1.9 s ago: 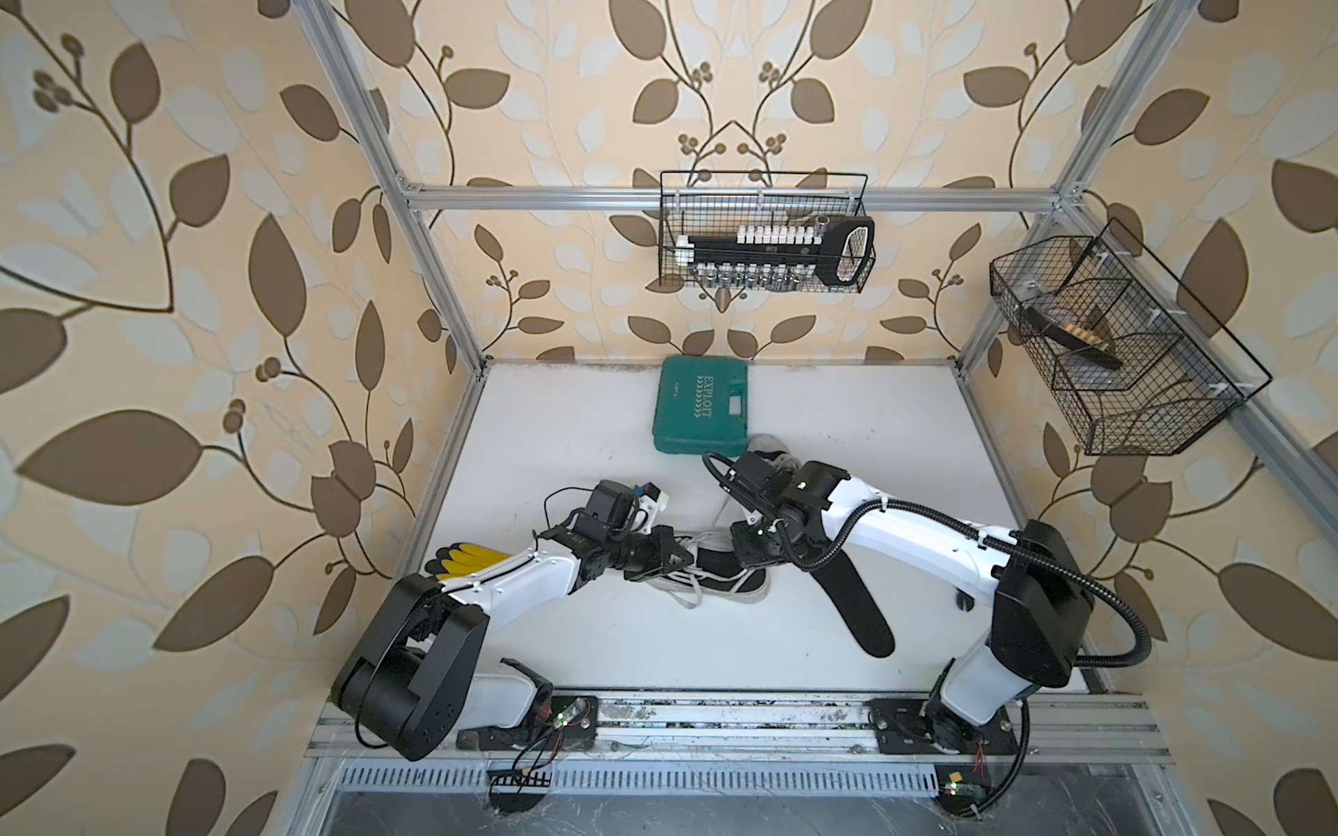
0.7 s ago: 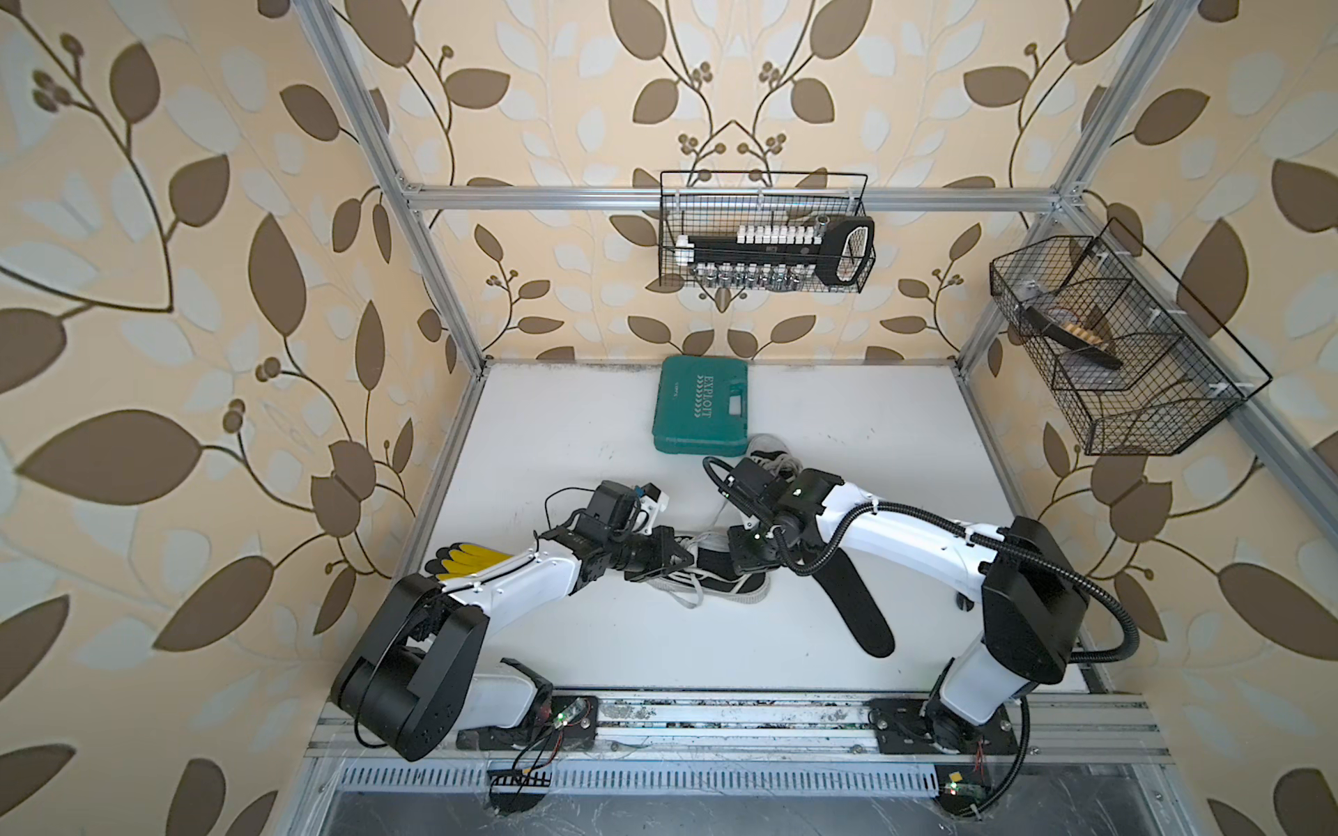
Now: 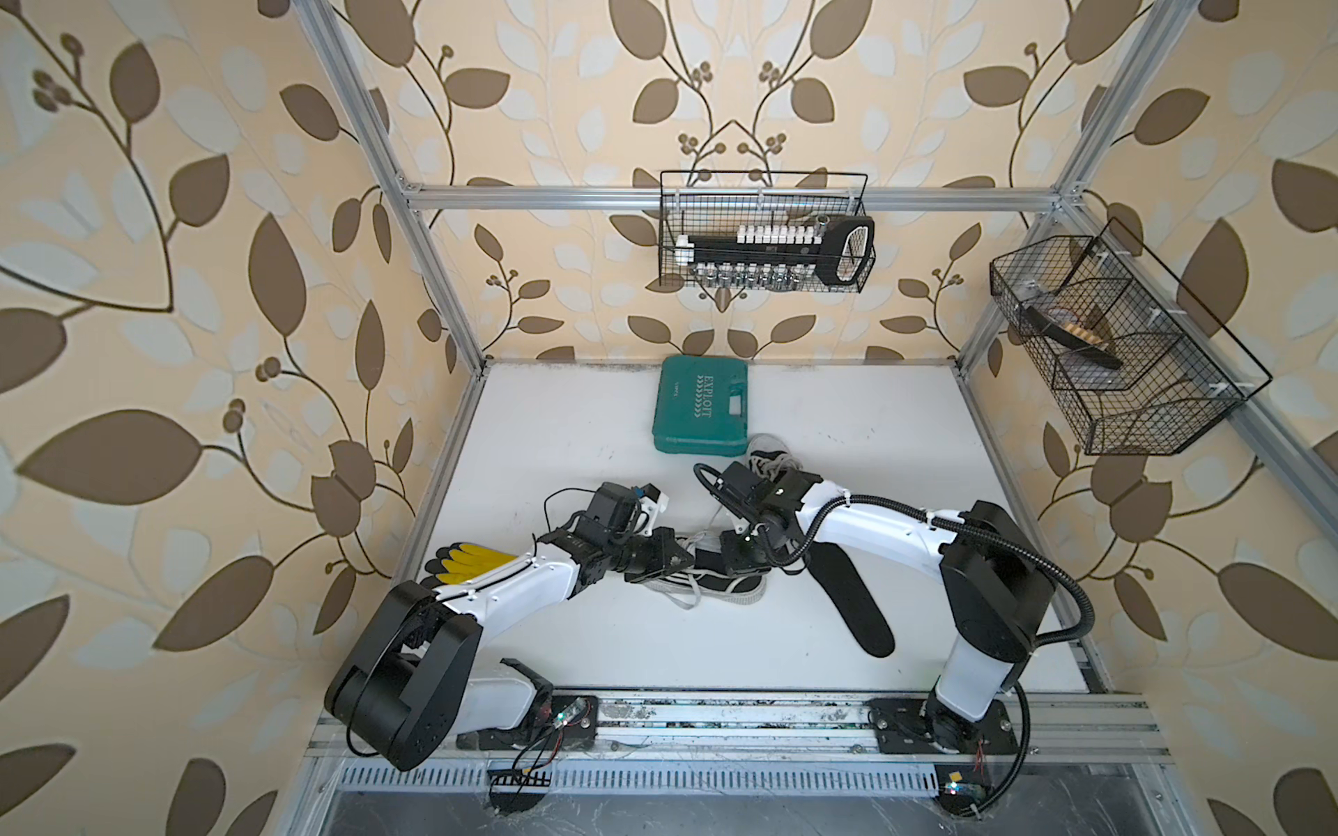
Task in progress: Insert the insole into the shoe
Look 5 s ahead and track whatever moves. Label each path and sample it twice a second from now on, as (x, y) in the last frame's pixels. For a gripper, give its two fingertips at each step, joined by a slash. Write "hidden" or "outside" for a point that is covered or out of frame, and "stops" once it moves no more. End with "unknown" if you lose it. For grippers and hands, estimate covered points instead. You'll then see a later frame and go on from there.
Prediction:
robot's right gripper: (738, 572)/(739, 571) (750, 564)/(763, 559) (745, 569)/(746, 568) (745, 565)/(746, 565) (752, 562)/(754, 562) (747, 562)/(748, 562) (747, 556)/(748, 556) (758, 570)/(760, 569) (752, 589)/(753, 588) (731, 597)/(732, 596) (755, 542)/(756, 542)

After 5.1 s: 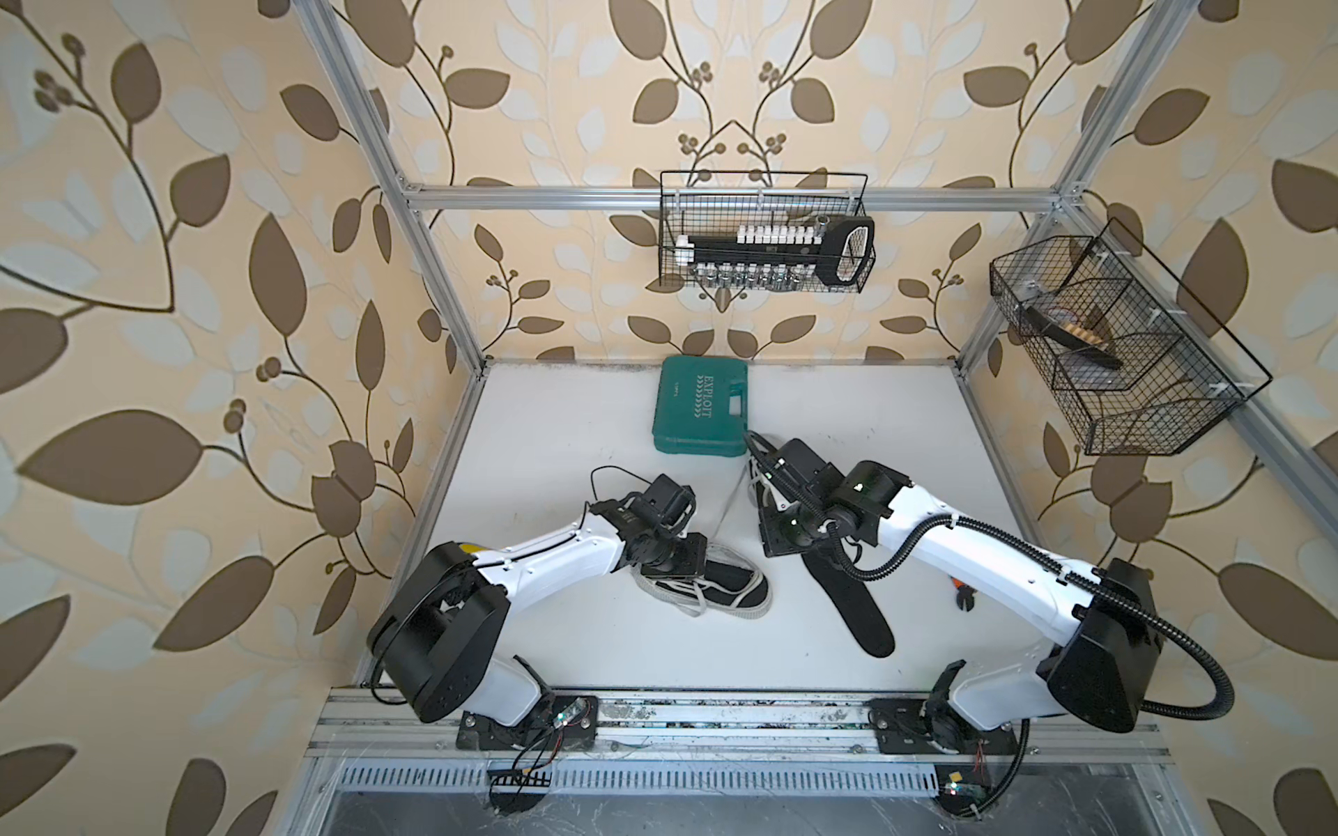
black and grey sneaker: (702, 579) (702, 579) (702, 579) (699, 576) (693, 558) (697, 527) (698, 514) stops
robot's left gripper: (703, 571)/(703, 571) (715, 572)/(738, 575) (693, 544)/(729, 549) (630, 547)/(665, 542) (607, 551)/(640, 540) (612, 552)/(644, 542) (615, 547)/(647, 536) (649, 553)/(682, 547) (661, 553)/(695, 547) (673, 558)/(708, 553) (683, 559)/(718, 555)
robot's right gripper: (768, 541)/(769, 541) (788, 546)/(790, 546) (757, 546)/(773, 538) (726, 561)/(733, 553) (711, 546)/(713, 546) (715, 517)/(718, 517) (735, 502)/(768, 503) (844, 565)/(879, 576) (828, 564)/(856, 571) (846, 565)/(847, 565) (863, 558)/(864, 558)

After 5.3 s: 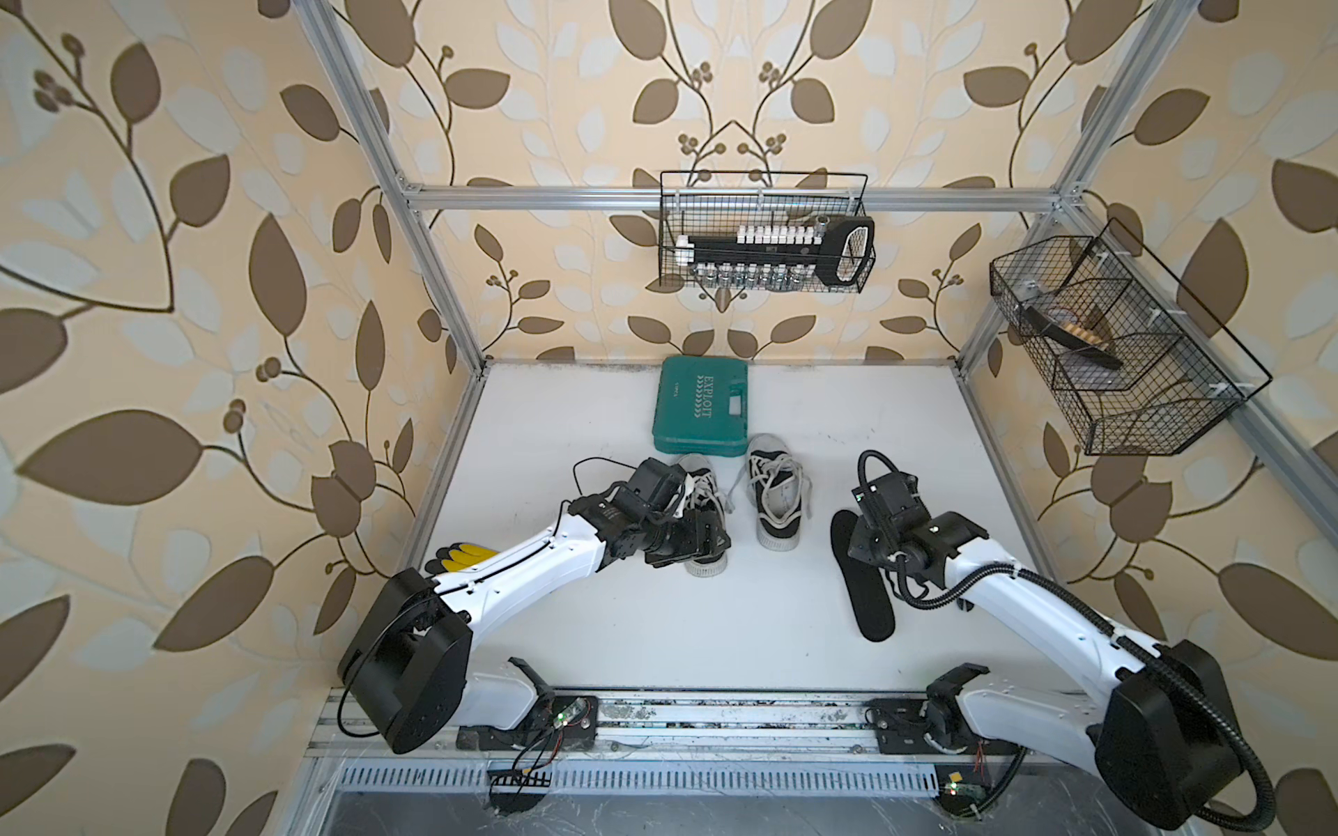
black insole: (861, 573) (851, 530) (820, 518) (802, 516) (788, 510) (774, 513) (765, 517) stops
robot's left gripper: (695, 550)/(729, 544) (722, 528)/(753, 517) (764, 502)/(785, 490) (781, 490)/(783, 488) (766, 479)/(766, 479) (751, 488)/(751, 488) (746, 487)/(746, 487) stops
robot's right gripper: (872, 544)/(873, 545) (864, 499)/(865, 500) (828, 485)/(829, 486) (803, 482)/(805, 483) (786, 482)/(820, 483) (756, 493)/(790, 477) (741, 503)/(771, 485) (733, 508)/(763, 487) (731, 513)/(766, 490) (729, 512)/(763, 490) (731, 509)/(755, 494)

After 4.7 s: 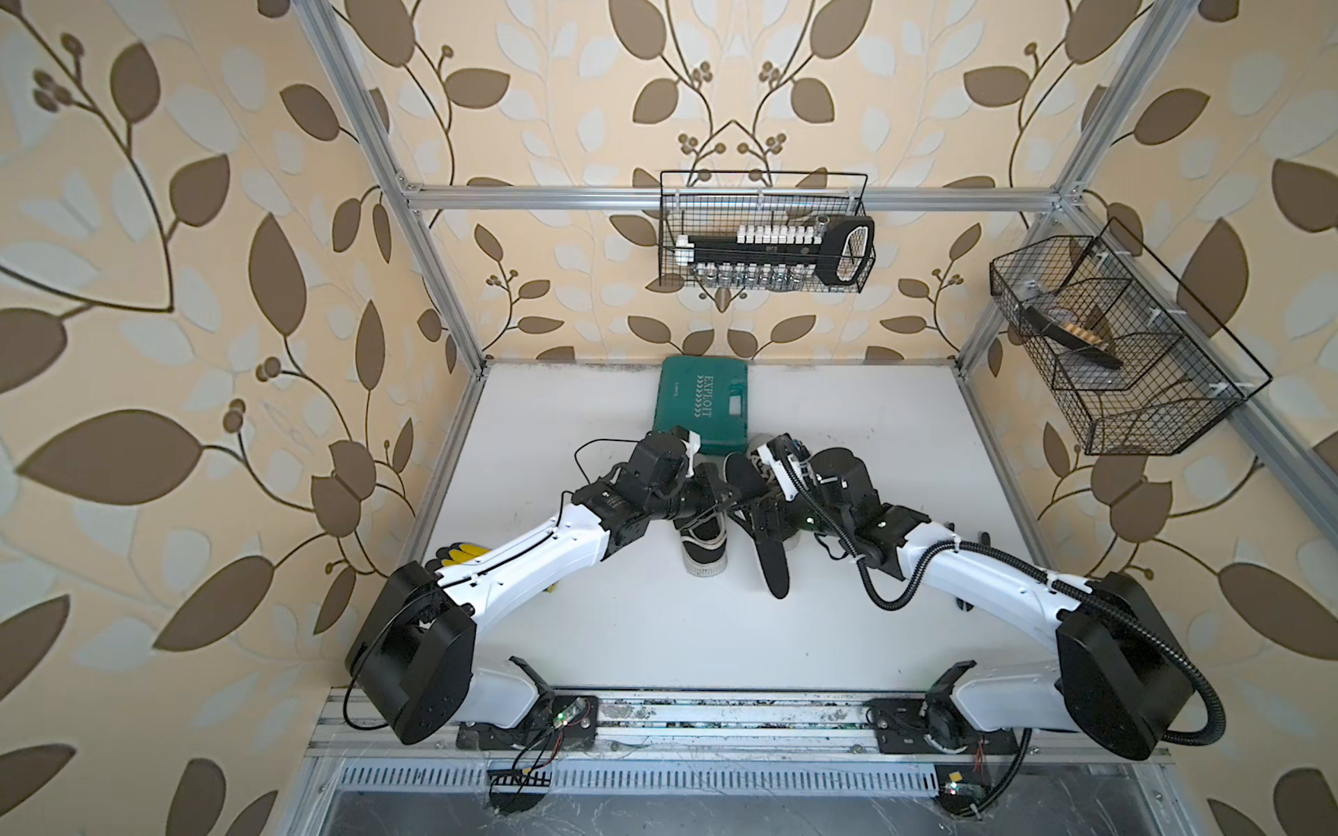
black and grey sneaker: (776, 491) (776, 491) (776, 491) (776, 491) (776, 491) (776, 492) (780, 495) (792, 514) (793, 528) stops
black insole: (759, 525) (767, 525) (789, 522) (853, 517) (866, 529) (877, 528) (882, 525) (894, 519) (900, 540) (899, 547) (889, 546)
robot's left gripper: (739, 495)/(739, 495) (736, 491)/(738, 490) (721, 490)/(742, 479) (739, 481)/(763, 492) (779, 478)/(790, 497) (776, 483)/(782, 495) (790, 463)/(790, 463) (803, 483)/(803, 483) (797, 518)/(797, 518) stops
robot's right gripper: (729, 511)/(762, 491) (733, 506)/(751, 494) (761, 506)/(774, 500) (837, 496)/(853, 494) (845, 504)/(862, 504) (855, 505)/(871, 505) (862, 499)/(876, 499) (873, 493)/(886, 493) (873, 519)/(881, 516) (869, 538)/(874, 533) (856, 546)/(859, 541)

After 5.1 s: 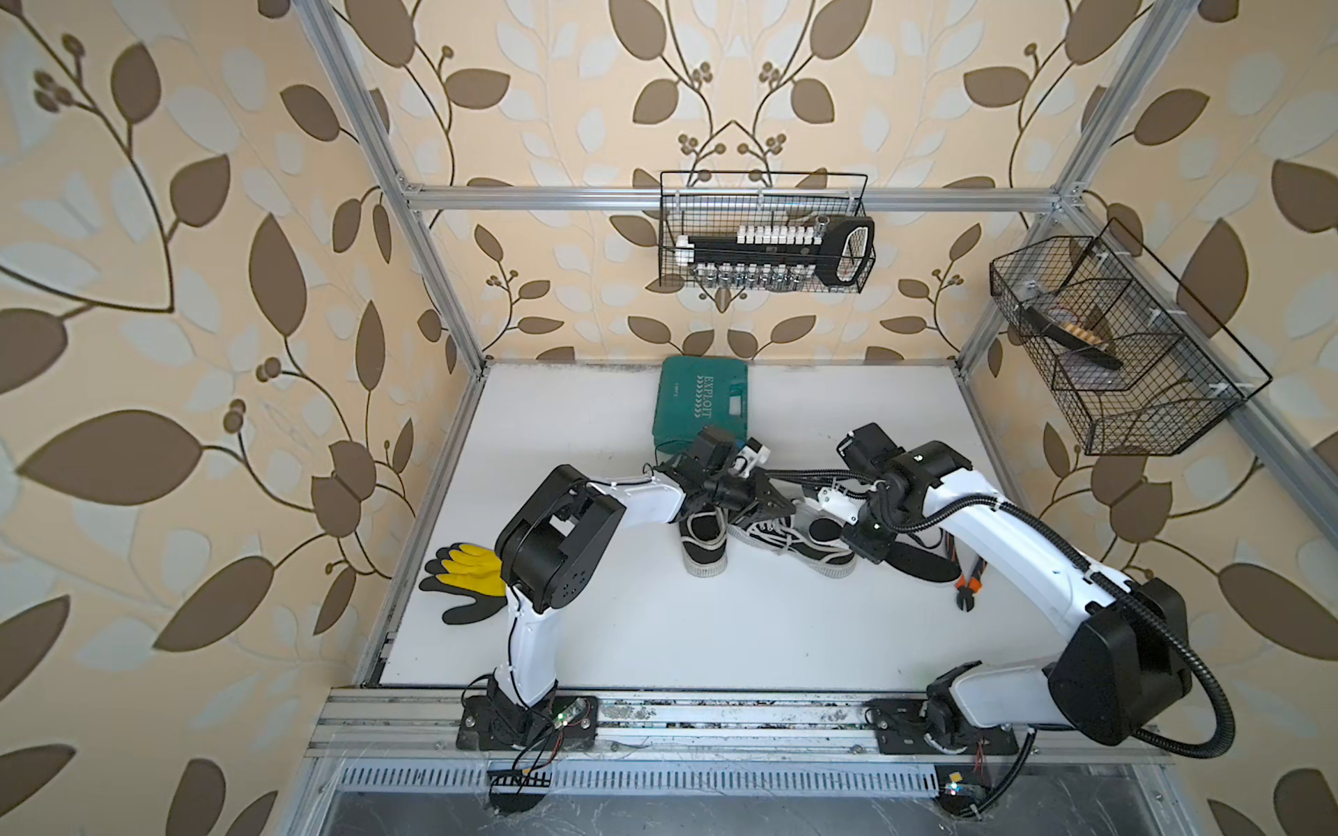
black insole: (886, 545) (868, 537) (853, 533) (841, 531) (835, 530) (827, 529) (822, 528) (822, 525) (827, 529) stops
robot's right gripper: (854, 548)/(856, 544) (842, 538)/(843, 536) (826, 536)/(828, 534) (815, 535)/(816, 533) (809, 537)/(811, 534) (805, 531)/(808, 528) (798, 532)/(800, 529) (795, 523)/(799, 519) (793, 534)/(821, 506) (816, 551)/(844, 519) (833, 554)/(849, 533)

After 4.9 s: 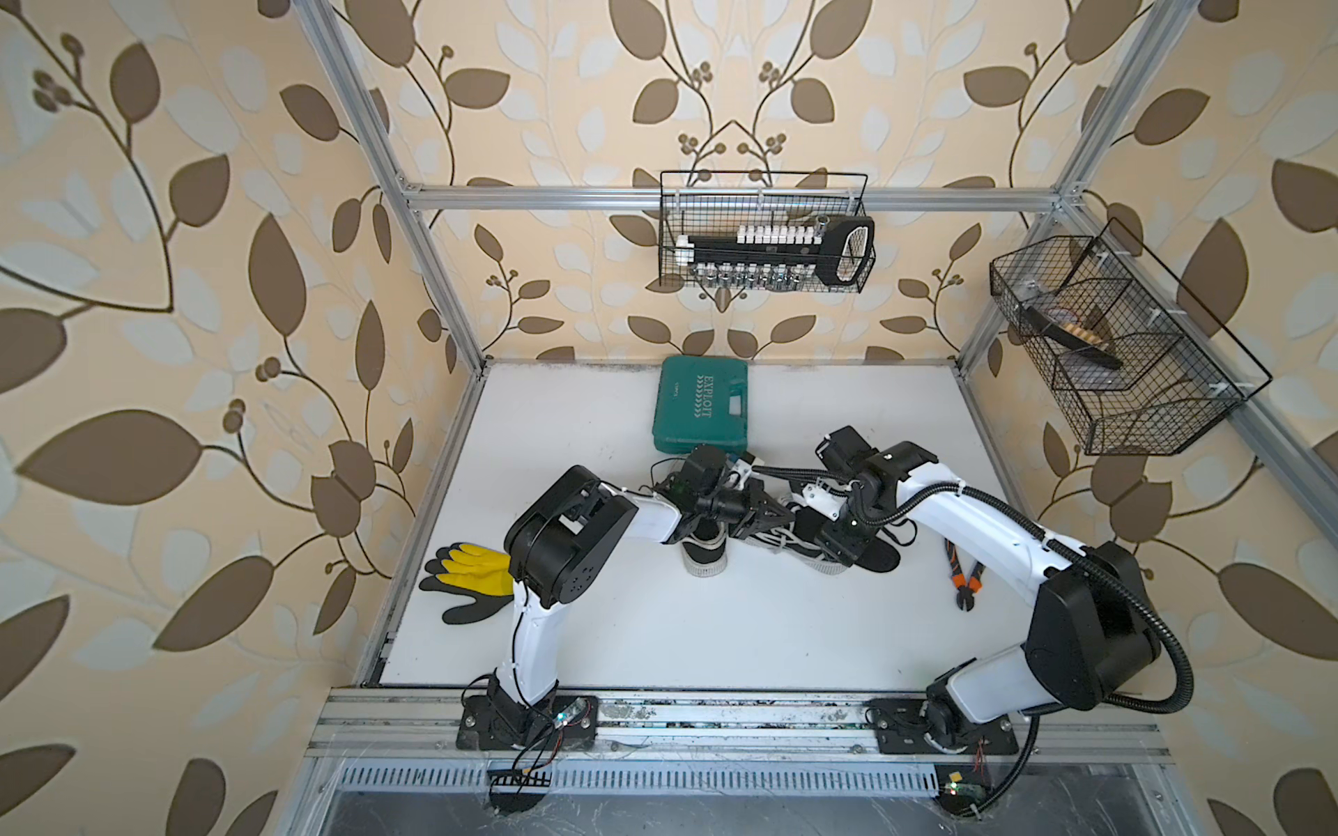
black insole: (836, 537) (826, 531) (817, 529) (802, 521) (805, 522) (806, 525) (799, 529) stops
robot's right gripper: (829, 557)/(851, 529) (836, 538)/(837, 536) (827, 534)/(828, 533) (809, 529)/(810, 528) (798, 535)/(811, 514) (819, 553)/(847, 512) (827, 566)/(851, 534) (833, 551)/(842, 539) (833, 534)/(834, 533) (822, 528)/(823, 526) (815, 528)/(815, 527)

